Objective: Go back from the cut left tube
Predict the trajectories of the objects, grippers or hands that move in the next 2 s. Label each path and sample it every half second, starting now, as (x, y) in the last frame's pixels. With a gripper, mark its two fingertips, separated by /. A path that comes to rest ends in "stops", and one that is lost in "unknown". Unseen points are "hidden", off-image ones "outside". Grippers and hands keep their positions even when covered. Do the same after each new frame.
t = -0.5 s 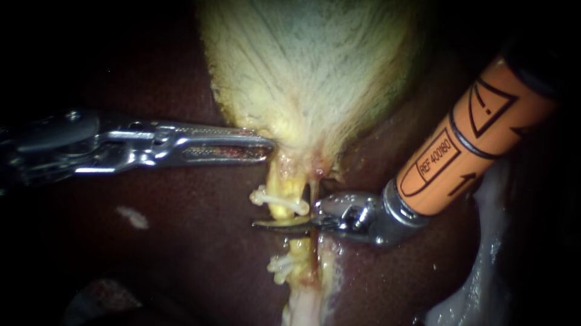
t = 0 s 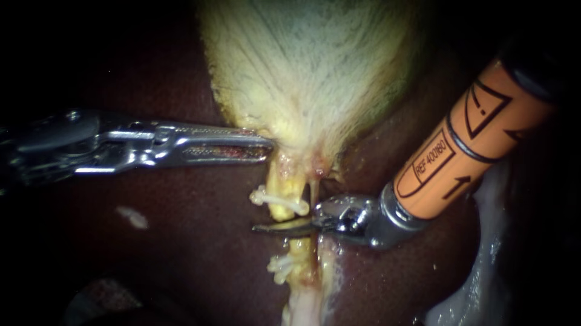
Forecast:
right gripper: (251, 227)/(253, 228) (252, 220)/(254, 245) (280, 255)/(290, 292) (320, 222)/(332, 269) (360, 181)/(369, 232)

